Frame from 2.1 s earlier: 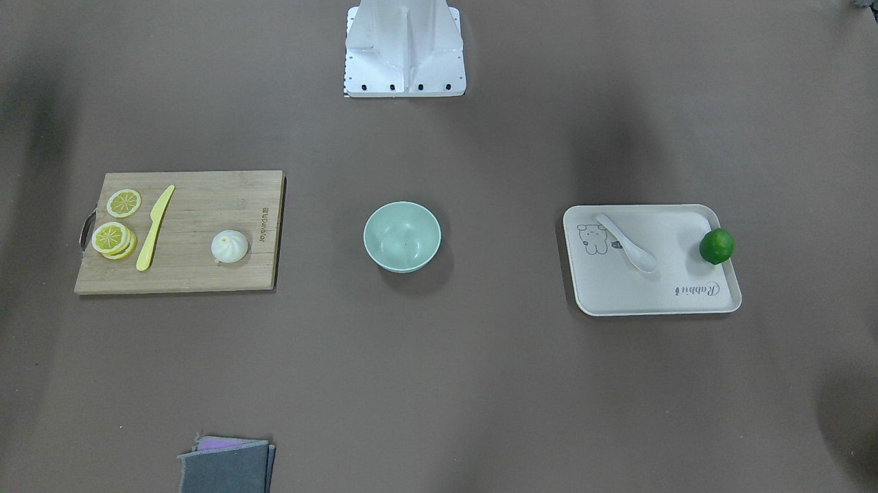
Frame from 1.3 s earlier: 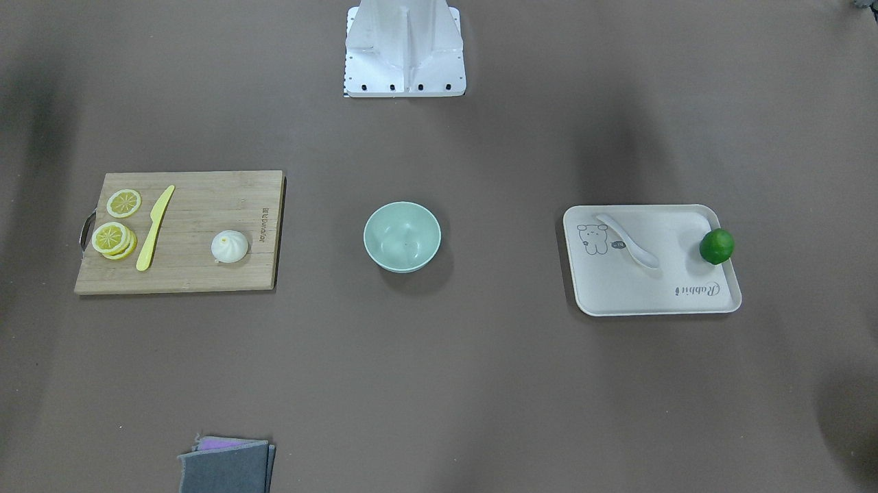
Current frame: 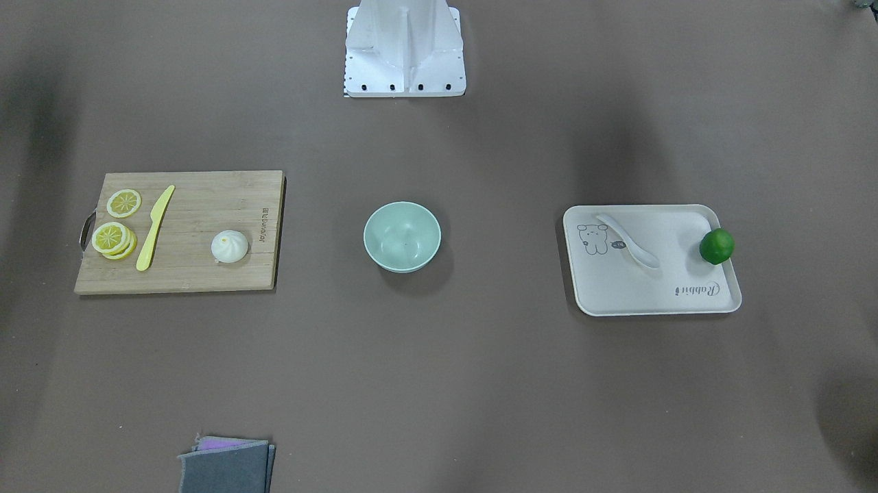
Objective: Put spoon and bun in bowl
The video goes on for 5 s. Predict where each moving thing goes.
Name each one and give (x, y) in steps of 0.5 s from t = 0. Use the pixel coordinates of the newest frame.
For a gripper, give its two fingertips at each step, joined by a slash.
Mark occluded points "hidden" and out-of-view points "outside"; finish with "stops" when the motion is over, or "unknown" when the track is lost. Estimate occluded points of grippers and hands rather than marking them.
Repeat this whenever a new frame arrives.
white ceramic spoon: (632, 248) (632, 248) (632, 248) (632, 248) (632, 248) (632, 248) (632, 248) (632, 248) (629, 248) (619, 247) (609, 246)
robot's left gripper: outside outside/(859, 191) (868, 211)/(813, 211) (803, 233)/(752, 234) (727, 237)/(680, 244) (657, 233)/(613, 243) (645, 233)/(604, 243) (640, 238)/(608, 245) (635, 240)/(612, 246) (624, 240)/(617, 241) (606, 232)/(598, 233)
robot's right gripper: outside outside outside outside outside outside outside outside outside outside (39, 200)/outside

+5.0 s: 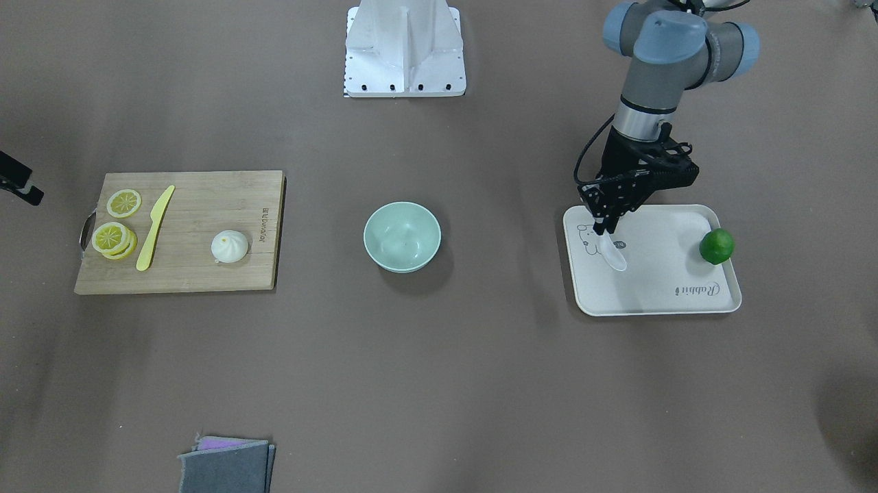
white ceramic spoon: (609, 246) (554, 238) (530, 234) (528, 233) (525, 233) (483, 223) (440, 214) (414, 211) (411, 219) (408, 227) (406, 230)
white steamed bun: (229, 246) (229, 246) (229, 247) (230, 249) (230, 251) (243, 252) (255, 254) (278, 250) (315, 240) (352, 230) (381, 226)
robot's left gripper: (606, 232)/(598, 233) (541, 223)/(532, 225) (526, 219)/(517, 220) (527, 219)/(518, 220) (523, 217)/(514, 218) (471, 197)/(463, 197) (424, 195)/(416, 196) (411, 202)/(403, 203) (419, 209)/(398, 211) (465, 195)/(411, 193) (626, 213)/(566, 208)
robot's right gripper: (39, 200)/outside (175, 217)/(123, 218) (255, 234)/(206, 233) (256, 256)/(212, 254) (240, 261)/(223, 260) (249, 265)/(236, 265) (258, 267)/(250, 267) (268, 265)/(260, 265) (285, 261)/(277, 261) (335, 245)/(327, 245) (394, 229)/(386, 229)

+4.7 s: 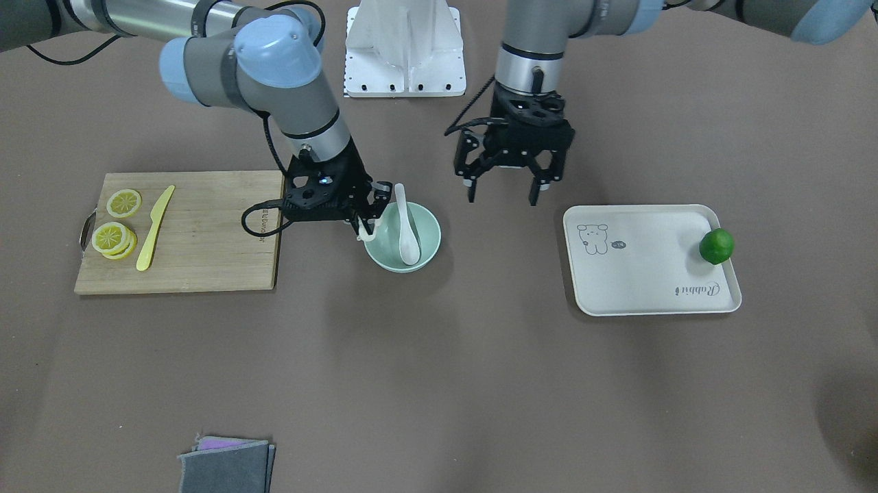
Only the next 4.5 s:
white steamed bun: (368, 226) (390, 226) (393, 232) (392, 239) stops
robot's left gripper: (526, 204)/(470, 201) (681, 215)/(619, 209) (722, 230)/(660, 223) (795, 247)/(729, 238) outside/(851, 238) outside outside outside outside outside
robot's right gripper: (369, 234)/(361, 235) (399, 231)/(392, 232) (416, 240)/(380, 241) (312, 248)/(254, 259) (38, 278)/outside outside outside outside outside outside

